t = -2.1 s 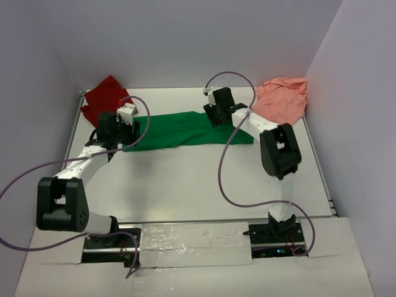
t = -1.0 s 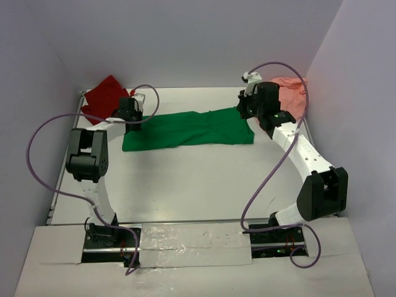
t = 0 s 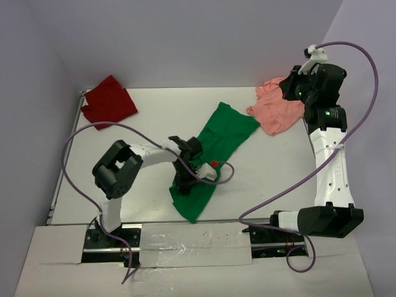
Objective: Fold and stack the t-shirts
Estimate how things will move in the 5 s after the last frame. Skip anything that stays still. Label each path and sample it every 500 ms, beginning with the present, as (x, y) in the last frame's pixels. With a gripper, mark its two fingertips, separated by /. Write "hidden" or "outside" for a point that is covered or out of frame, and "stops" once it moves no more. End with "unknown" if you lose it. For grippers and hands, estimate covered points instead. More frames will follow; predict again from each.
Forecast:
green t-shirt: (212, 158) (217, 169) (217, 170) (216, 170) (215, 171) (213, 170) (212, 170) (212, 170) (212, 169) (210, 162) (201, 142)
robot's left gripper: (186, 196)/(186, 196) (208, 207)/(208, 207) (226, 127)/(226, 127) (222, 135)/(222, 135) (215, 115)/(215, 115) (201, 112)/(201, 112) (192, 97)/(192, 97) (208, 110)/(208, 110) (213, 128)/(213, 128) (215, 123)/(215, 123) (190, 106)/(190, 106)
robot's right gripper: (281, 83)/(281, 83) (283, 88)/(283, 88) (278, 103)/(278, 103) (283, 103)/(283, 103) (288, 103)/(288, 103) (290, 104)/(290, 104) (286, 112)/(286, 112) (285, 113)/(285, 113) (285, 114)/(285, 114) (290, 107)/(290, 107) (294, 106)/(294, 106)

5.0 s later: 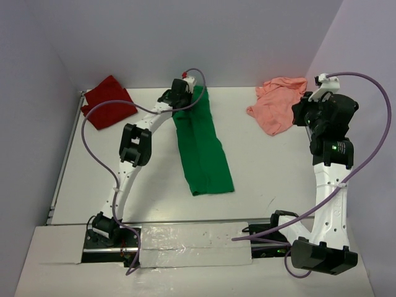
robot's left gripper: (191, 107)/(191, 107) (202, 110)/(202, 110) (200, 109)/(201, 110) (117, 67)/(126, 67) (103, 115)/(112, 115) (98, 121)/(106, 121) (99, 122)/(107, 123) (101, 124)/(109, 125) stops
robot's right gripper: (294, 106)/(294, 106) (294, 106)/(294, 106) (273, 118)/(273, 118) (214, 149)/(214, 149) (204, 175)/(204, 175) (196, 196)/(196, 196) (188, 202)/(188, 202) (190, 165)/(190, 165) (197, 180)/(197, 180) (193, 186)/(193, 186) (190, 194)/(190, 194)

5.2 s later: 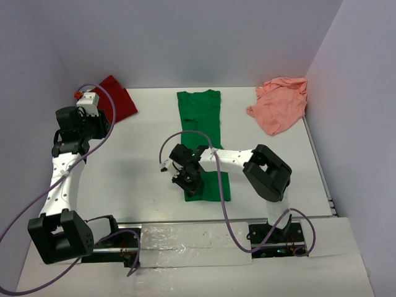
green t-shirt: (203, 146) (203, 146) (203, 146) (203, 146) (203, 146) (203, 146) (203, 146) (203, 146) (203, 150) (201, 144) (201, 138)
robot's right gripper: (189, 196)/(189, 196) (184, 196)/(184, 196) (183, 179)/(186, 171) (208, 185)/(211, 177) (210, 199)/(211, 190) (208, 208)/(207, 200) (201, 197)/(201, 191) (202, 193)/(202, 193) (201, 200)/(201, 200) (201, 174)/(201, 174) (198, 156)/(198, 156)

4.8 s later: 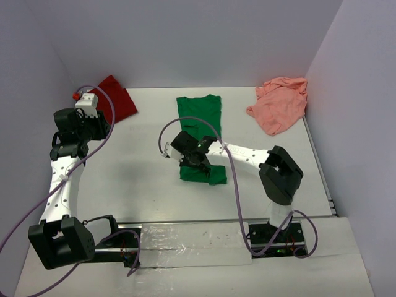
green t-shirt: (201, 140) (200, 136) (201, 132) stops
robot's right gripper: (200, 162)/(200, 162) (195, 148)/(195, 148) (197, 132)/(197, 132) (195, 133)/(197, 129) (199, 113)/(199, 113) (199, 122)/(199, 122) (203, 155)/(203, 155) (207, 155)/(207, 155) (210, 148)/(210, 148) (214, 138)/(214, 138) (220, 128)/(220, 128)

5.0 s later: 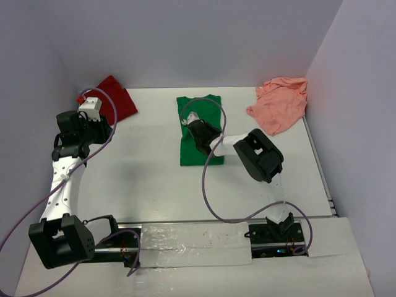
robot's left gripper: (107, 130)/(114, 130) (116, 129)/(122, 131) (126, 135)/(131, 138) (126, 135)/(131, 138) (126, 136)/(131, 139) stops
robot's right gripper: (219, 129)/(219, 129) (212, 119)/(212, 119) (188, 125)/(188, 125) (194, 141)/(194, 141) (196, 143)/(196, 143) (189, 127)/(189, 127) (186, 126)/(186, 126) (190, 120)/(190, 120) (191, 131)/(191, 131) (190, 140)/(190, 140) (182, 128)/(182, 128)

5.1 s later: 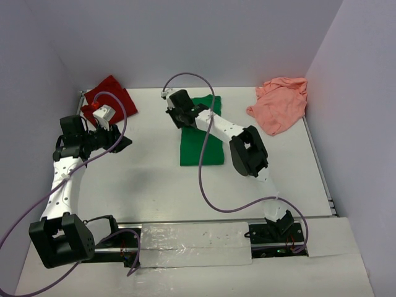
green t-shirt: (201, 131) (201, 131) (201, 131) (201, 131) (201, 130) (200, 136) (192, 160) (191, 155) (191, 140) (187, 142) (181, 174)
robot's right gripper: (178, 122)/(178, 122) (183, 131)/(188, 126) (197, 173)/(198, 166) (205, 170)/(206, 164) (205, 160)/(205, 159) (203, 167)/(203, 167) (190, 198)/(190, 198) (193, 149)/(193, 149) (195, 130)/(195, 130) (184, 151)/(184, 151) (187, 182)/(187, 182)

